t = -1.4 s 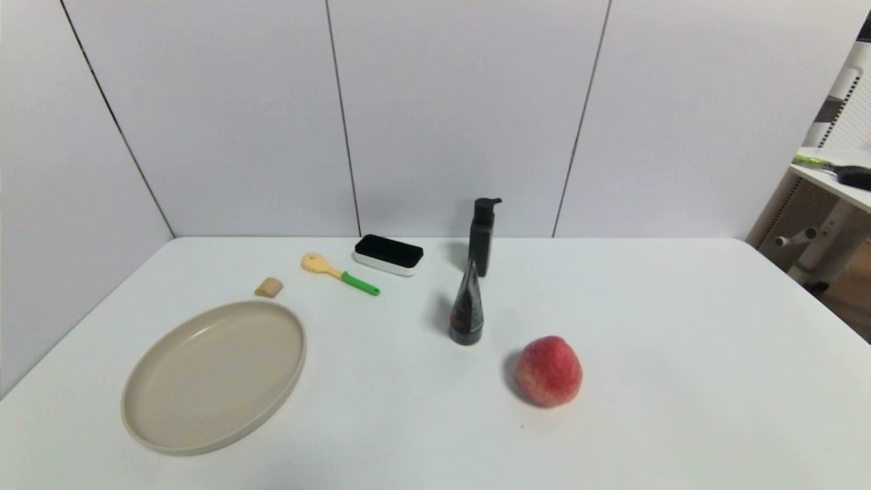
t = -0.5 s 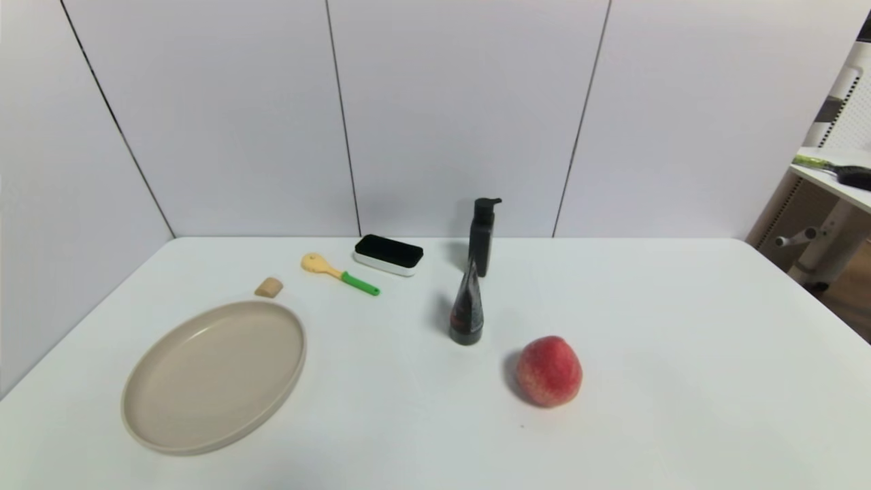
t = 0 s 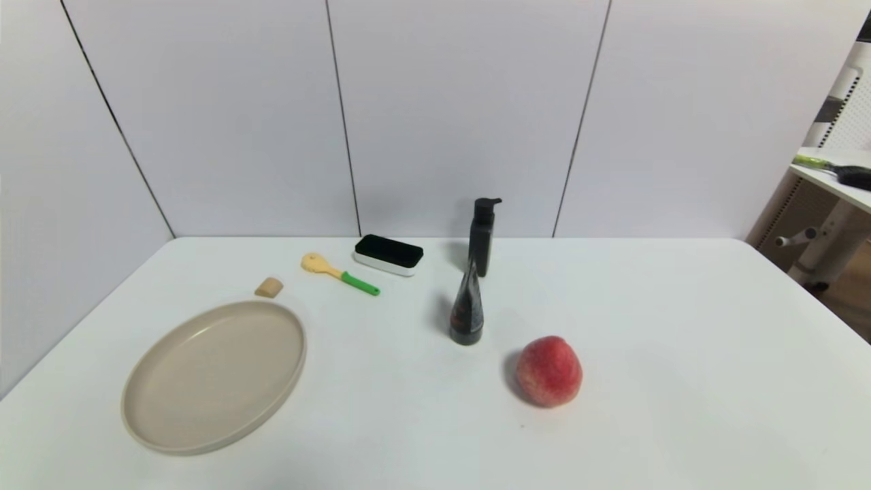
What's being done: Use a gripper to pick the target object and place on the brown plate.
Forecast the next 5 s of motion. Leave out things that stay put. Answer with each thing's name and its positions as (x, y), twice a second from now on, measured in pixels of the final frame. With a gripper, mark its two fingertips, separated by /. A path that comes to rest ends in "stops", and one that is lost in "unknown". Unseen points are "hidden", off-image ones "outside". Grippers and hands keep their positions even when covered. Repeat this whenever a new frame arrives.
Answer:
robot's left gripper: outside outside (176, 94)/(245, 171) (511, 193)/(589, 291) (581, 307)/(645, 397) (550, 311)/(616, 377) (541, 308)/(613, 356) (521, 315)/(589, 359) (518, 319)/(585, 361) (518, 329)/(583, 369) (521, 337)/(574, 370)

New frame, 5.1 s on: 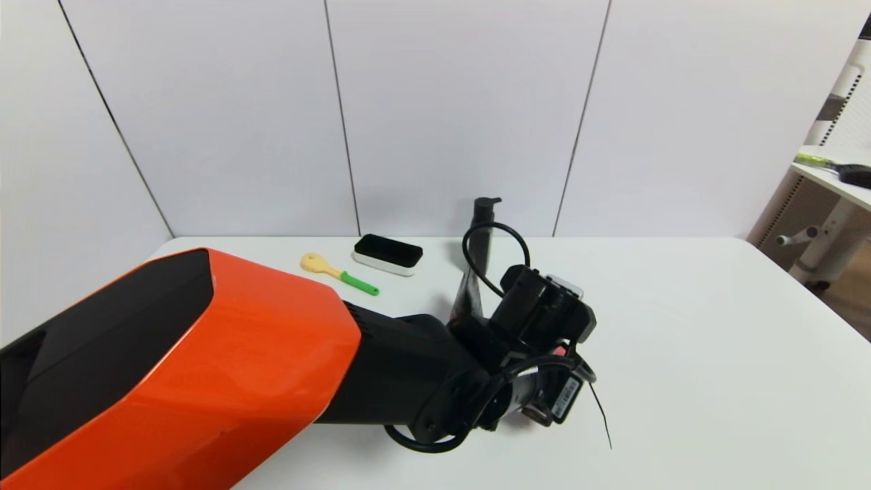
red peach: (544, 372) (525, 301) (469, 227) (192, 147) (150, 276) (168, 294) (186, 312) (203, 329) (205, 351) stops
robot's left gripper: (524, 339)/(571, 368) (536, 313)/(584, 341) (461, 190)/(515, 214) (160, 130)/(219, 149) (132, 261)/(189, 274) (174, 317)/(224, 328) (188, 336)/(235, 348) (189, 312)/(238, 324) (189, 315)/(249, 330) (102, 237)/(185, 254) outside/(73, 435)

